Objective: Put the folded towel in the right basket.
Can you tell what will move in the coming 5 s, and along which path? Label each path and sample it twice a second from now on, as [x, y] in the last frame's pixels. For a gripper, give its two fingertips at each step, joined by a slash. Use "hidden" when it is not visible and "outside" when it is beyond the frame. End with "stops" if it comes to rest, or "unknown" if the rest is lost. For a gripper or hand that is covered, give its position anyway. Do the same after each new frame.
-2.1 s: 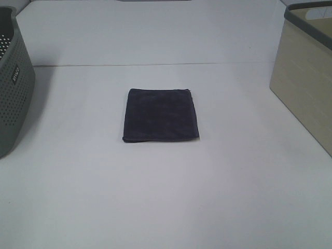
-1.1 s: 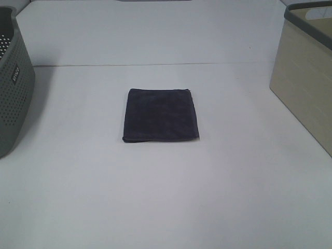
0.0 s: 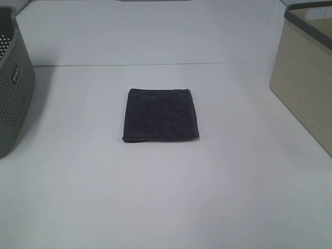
dark folded towel: [161, 115] [161, 115] [161, 115] [161, 115] [161, 115] [161, 115] [161, 115] [155, 114] [148, 112] [149, 108] [210, 1]
black robot gripper: outside outside outside outside outside [195, 60]/[235, 73] [189, 105]/[225, 115] [170, 112]/[203, 121] [153, 108]/[176, 113] [164, 95]/[169, 98] outside

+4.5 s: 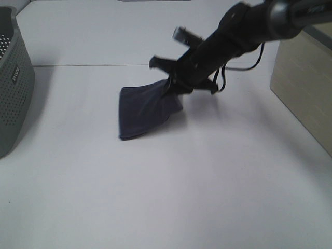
dark folded towel: [149, 108] [210, 1] hidden hidden hidden hidden hidden hidden hidden hidden hidden
black robot gripper: [164, 94]/[168, 96] outside outside outside outside [301, 53]/[331, 57] outside outside outside outside outside

